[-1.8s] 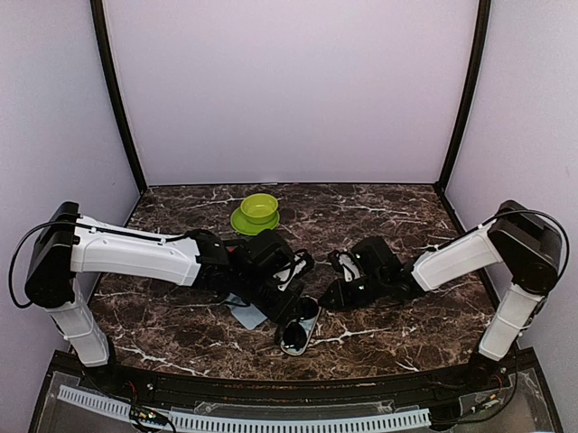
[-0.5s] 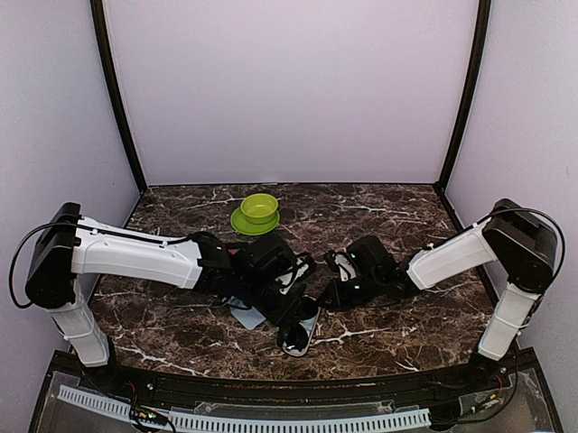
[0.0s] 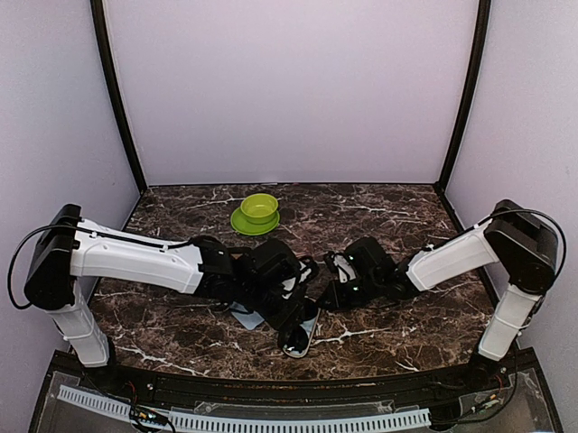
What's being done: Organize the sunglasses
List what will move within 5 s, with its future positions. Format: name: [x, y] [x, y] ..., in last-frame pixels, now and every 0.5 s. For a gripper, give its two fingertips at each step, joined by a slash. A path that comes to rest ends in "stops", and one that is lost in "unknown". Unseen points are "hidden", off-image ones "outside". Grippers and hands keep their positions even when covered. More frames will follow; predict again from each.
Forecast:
robot's left gripper: [290, 310]/[303, 322] [295, 311]/[308, 324] [304, 319]/[316, 332] [306, 325]/[319, 340] [286, 308]/[314, 335] [283, 323]/[310, 353] [277, 325]/[303, 354] [278, 329]/[300, 350] [268, 328]/[293, 348] [261, 327]/[293, 348] [265, 325]/[297, 347]

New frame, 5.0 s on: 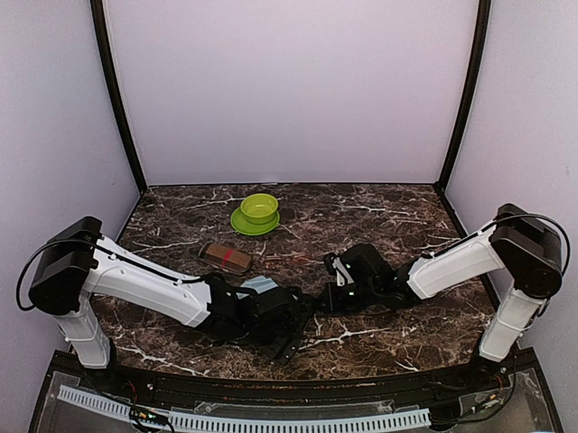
robot's left gripper: [265, 325]/[297, 347] [267, 327]/[293, 344] [267, 329]/[287, 343] [267, 328]/[287, 342] [263, 325]/[285, 344] [269, 317]/[295, 346] [264, 315]/[288, 341] [296, 306]/[311, 329] [314, 279]/[330, 308] [235, 272]/[263, 292] [208, 251]/[239, 260]
robot's right gripper: [314, 306]/[315, 306] [314, 306]/[315, 306] [311, 306]/[316, 307] [317, 310]/[322, 312] [323, 314]/[329, 315] [326, 314]/[333, 314] [329, 310]/[337, 311] [347, 295]/[356, 296] [364, 288]/[378, 289] [320, 302]/[340, 285] [298, 326]/[307, 292]

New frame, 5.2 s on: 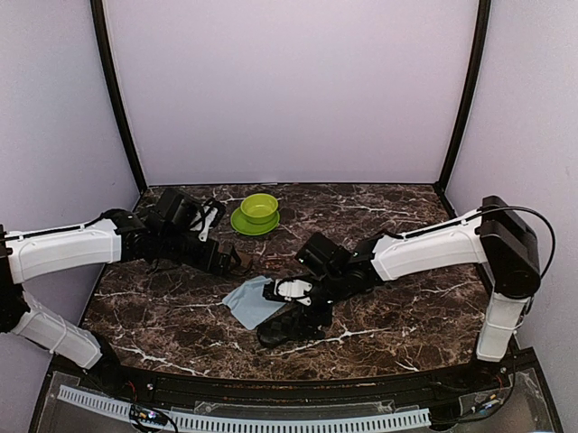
black glasses case: [290, 326] [308, 307] [341, 270] [354, 264] [361, 266] stops
brown plaid glasses case: [226, 258] [226, 258] [226, 258] [226, 258] [226, 258] [226, 258] [226, 258] [226, 258] [226, 258] [223, 258] [242, 235]
robot's left gripper: [209, 253]/[239, 262] [210, 254]/[240, 263] [212, 255]/[242, 264] [213, 260]/[243, 269] [203, 242]/[234, 250] [218, 232]/[236, 258] [227, 236]/[231, 266] [233, 243]/[233, 271] [230, 248]/[230, 274] [222, 251]/[225, 269] [243, 231]/[256, 244]
robot's right gripper: [293, 339]/[297, 304] [296, 339]/[298, 310] [338, 295]/[349, 275] [360, 277]/[376, 265] [354, 269]/[381, 251] [354, 254]/[382, 238] [346, 252]/[372, 237] [344, 258]/[369, 244] [343, 259]/[368, 245] [341, 262]/[365, 248] [318, 259]/[340, 245]

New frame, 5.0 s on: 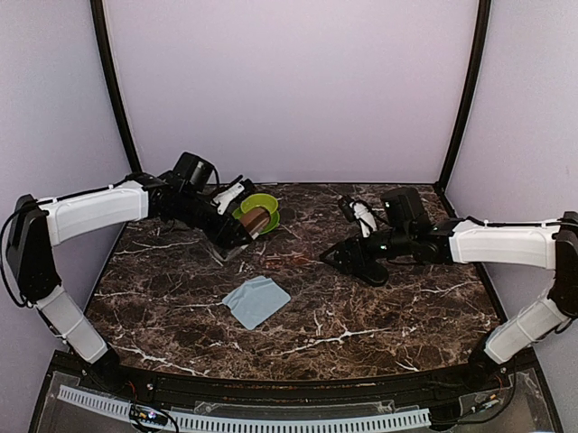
brown plaid glasses case: [240, 234] [282, 276] [300, 274] [305, 280] [306, 284] [306, 291] [302, 293] [302, 295] [308, 298] [315, 298] [314, 311]
robot's left gripper: [238, 228]/[251, 242] [279, 273]/[293, 277] [299, 273]/[309, 274] [305, 279]/[312, 280] [304, 283]/[310, 284] [304, 289]/[307, 291] [297, 290]/[303, 291] [295, 294]/[302, 295] [297, 294]/[305, 296] [306, 293]/[315, 298] [305, 307]/[312, 312]
robot's right gripper: [321, 259]/[343, 244] [312, 264]/[327, 252] [309, 268]/[316, 261] [313, 271]/[314, 267] [312, 275]/[313, 271] [316, 282]/[315, 276] [313, 283]/[316, 282] [318, 287]/[323, 289] [320, 287]/[328, 288] [329, 290]/[339, 285] [330, 293]/[334, 290]

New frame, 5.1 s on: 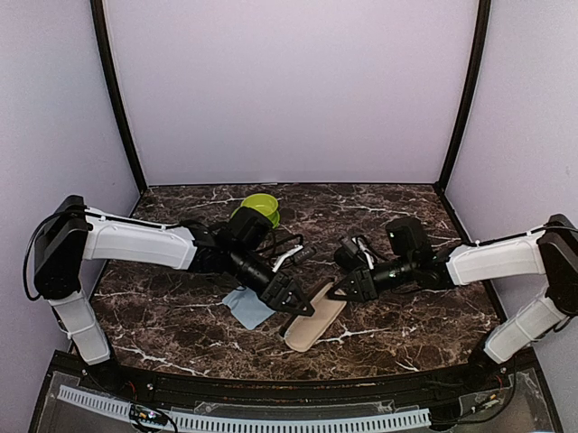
robot's left gripper: [305, 308]/[312, 313] [305, 302]/[314, 309] [296, 288]/[308, 293] [287, 275]/[302, 280] [296, 281]/[309, 288] [314, 289]/[323, 296] [313, 296]/[317, 300] [311, 300]/[315, 303] [309, 304]/[313, 306] [300, 309]/[312, 312] [293, 318]/[305, 321]
robot's right gripper: [329, 295]/[333, 292] [331, 291]/[332, 290] [339, 292]/[340, 292] [347, 301]/[349, 302] [350, 299]/[352, 300] [347, 297]/[350, 297] [341, 294]/[350, 295] [338, 292]/[351, 294] [337, 282]/[354, 285] [338, 290]/[355, 293] [328, 302]/[346, 304]

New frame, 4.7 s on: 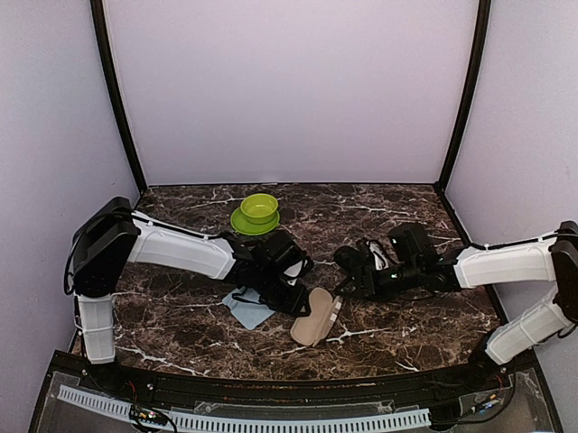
brown plaid glasses case: [316, 318] [315, 317] [322, 329] [329, 339] [325, 332] [317, 320] [325, 312] [339, 306] [347, 301] [355, 291] [356, 291]
robot's left gripper: [297, 311]/[309, 314] [292, 322]/[304, 326] [300, 344]/[311, 350] [310, 355]/[320, 363] [303, 352]/[317, 363] [291, 325]/[310, 340] [284, 309]/[305, 323] [265, 298]/[288, 309] [260, 297]/[284, 308] stops
robot's right gripper: [336, 292]/[353, 295] [324, 307]/[343, 309] [322, 304]/[343, 305] [327, 310]/[350, 309] [330, 324]/[340, 323] [328, 310]/[333, 309] [343, 289]/[347, 287] [353, 288]/[356, 284] [348, 284]/[354, 276] [343, 291]/[358, 269] [343, 288]/[358, 268]

